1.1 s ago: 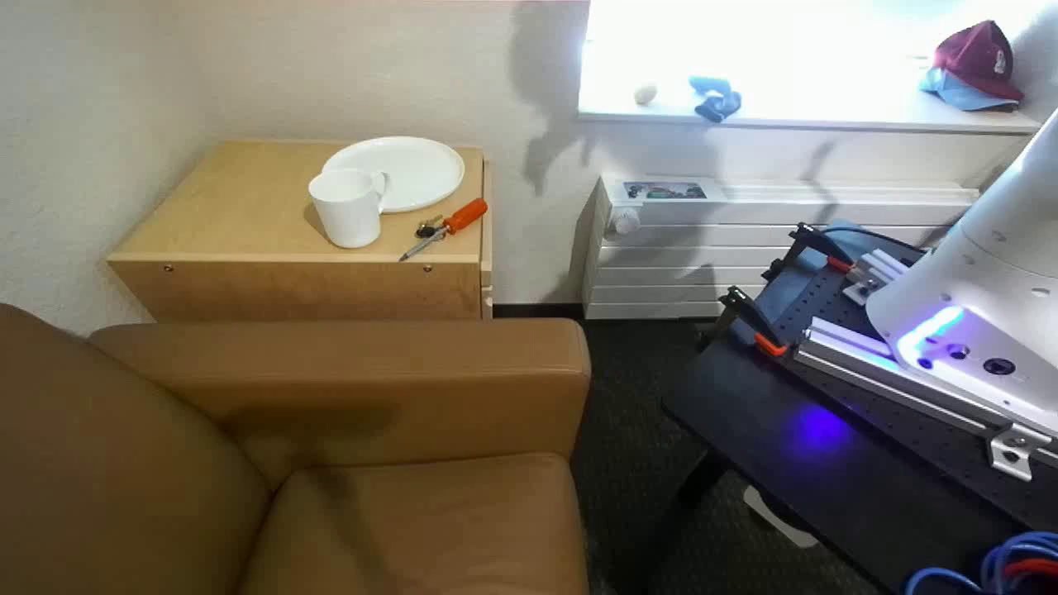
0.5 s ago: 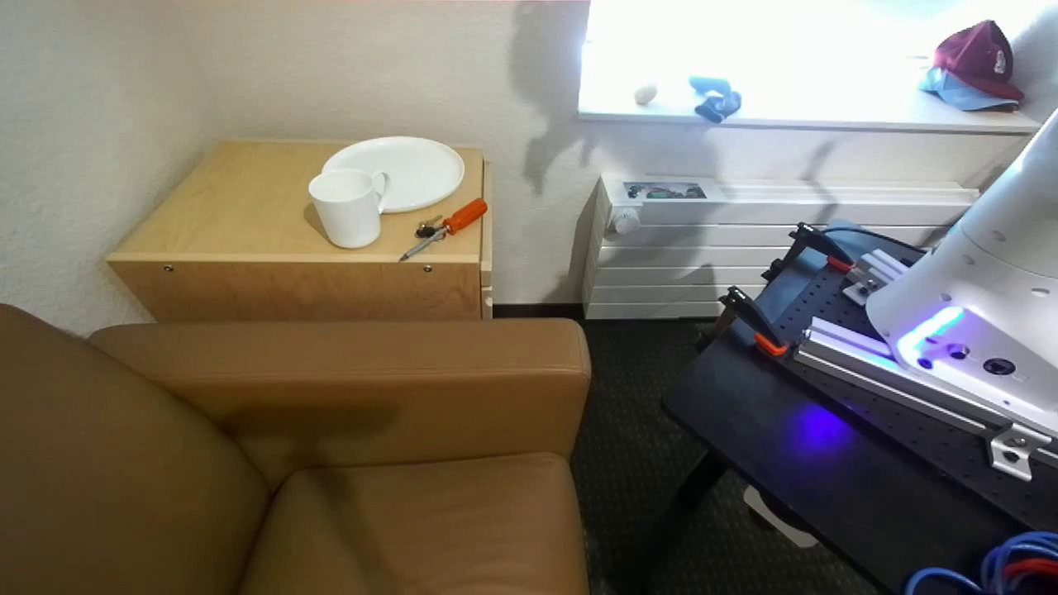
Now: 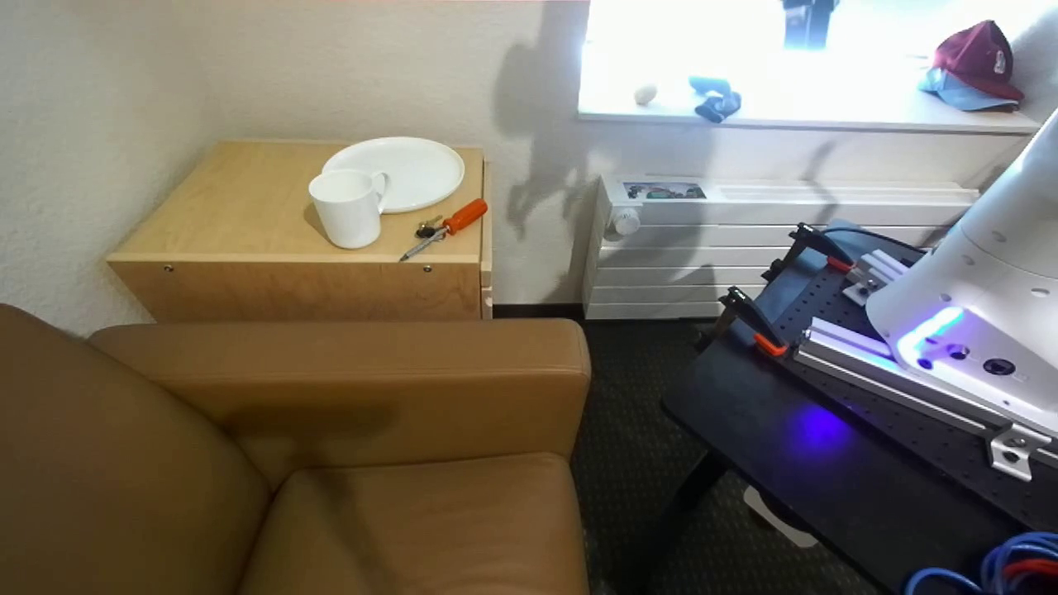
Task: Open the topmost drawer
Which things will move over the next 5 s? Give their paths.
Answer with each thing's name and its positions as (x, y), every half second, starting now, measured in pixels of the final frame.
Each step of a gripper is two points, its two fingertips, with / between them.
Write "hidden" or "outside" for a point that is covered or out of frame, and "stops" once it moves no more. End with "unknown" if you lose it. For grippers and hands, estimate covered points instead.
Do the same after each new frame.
gripper: (810, 49)/(792, 48) (696, 140)/(661, 163) (666, 131)/(630, 156) (617, 164)/(572, 176) (581, 215)/(535, 215) (569, 215)/(523, 210) (555, 203)/(512, 190) (556, 212)/(514, 202) (539, 218)/(497, 204) (535, 221)/(494, 206) (528, 223)/(487, 209)

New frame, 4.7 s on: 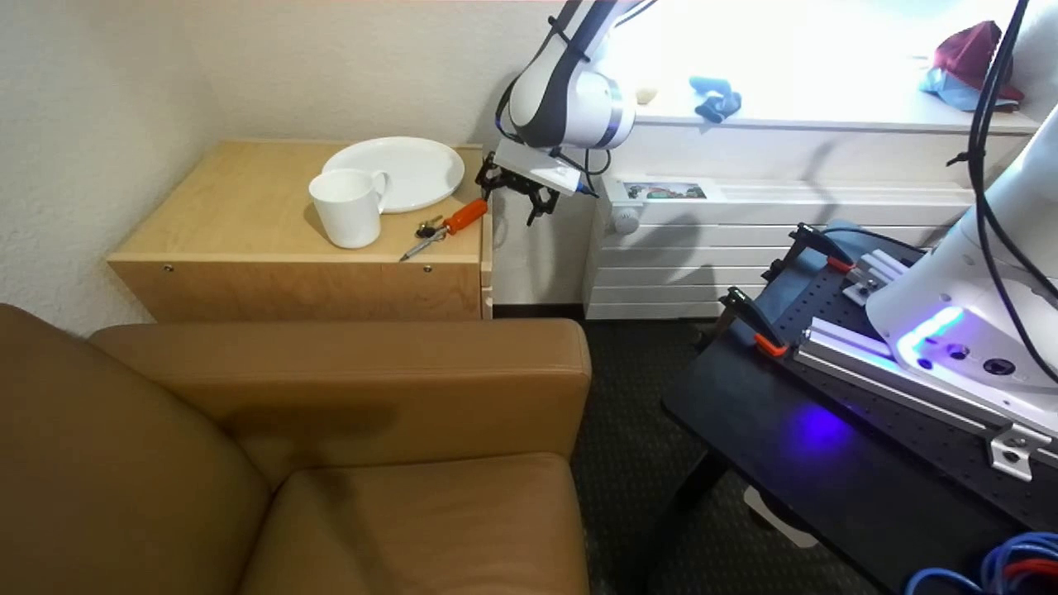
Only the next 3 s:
gripper: (528, 221)/(486, 205) (529, 228)/(489, 215) (527, 226)/(487, 212) (526, 229)/(486, 213) (527, 229)/(486, 214) (532, 224)/(491, 213) (561, 220)/(519, 213)

